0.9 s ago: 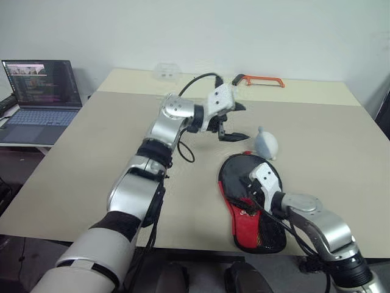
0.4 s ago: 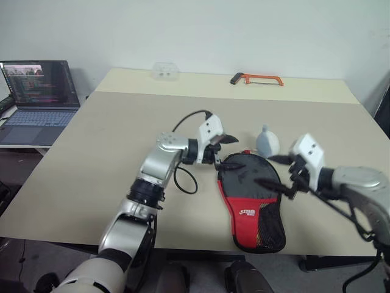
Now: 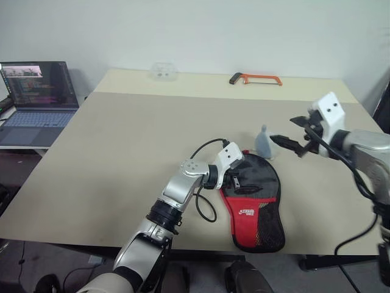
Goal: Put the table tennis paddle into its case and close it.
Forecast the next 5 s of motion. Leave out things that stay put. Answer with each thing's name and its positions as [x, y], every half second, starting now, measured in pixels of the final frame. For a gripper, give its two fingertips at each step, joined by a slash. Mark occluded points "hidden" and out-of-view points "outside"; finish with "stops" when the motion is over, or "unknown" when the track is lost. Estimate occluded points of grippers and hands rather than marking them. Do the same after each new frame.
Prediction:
blue and white plush whale keychain: [266, 144] [270, 145] [269, 145] [267, 146] [271, 146] [282, 145] [298, 156] [314, 175] [319, 204] [323, 230] [311, 273]
left gripper: [263, 188]/[253, 166] [268, 182]/[257, 167] [270, 184]/[258, 169] [268, 182]/[257, 168] [268, 181]/[257, 167] [269, 179]/[258, 167] [268, 178]/[257, 166] [269, 178]/[257, 167] [269, 180]/[258, 168] stops
right gripper: [269, 137]/[289, 120] [261, 130]/[278, 128] [258, 134]/[275, 132] [256, 143]/[270, 139] [264, 144]/[274, 140] [275, 143]/[285, 140] [291, 155]/[299, 151] [305, 174]/[314, 167] [312, 207]/[319, 197] [318, 237]/[322, 223] [310, 282]/[311, 267]

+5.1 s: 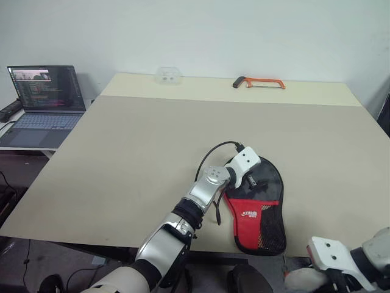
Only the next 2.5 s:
blue and white plush whale keychain: [308, 283] [313, 266] [309, 245] [306, 223] [305, 217] [311, 220]
left gripper: [269, 182]/[259, 169] [268, 182]/[258, 169] [254, 182]/[245, 166] [240, 182]/[233, 163] [195, 171]/[185, 150] [149, 159]/[140, 136]
right gripper: [308, 291]/[308, 277] [313, 275]/[313, 259] [312, 249]/[312, 228] [312, 224]/[312, 197] [325, 188]/[329, 162] [349, 173]/[354, 149]

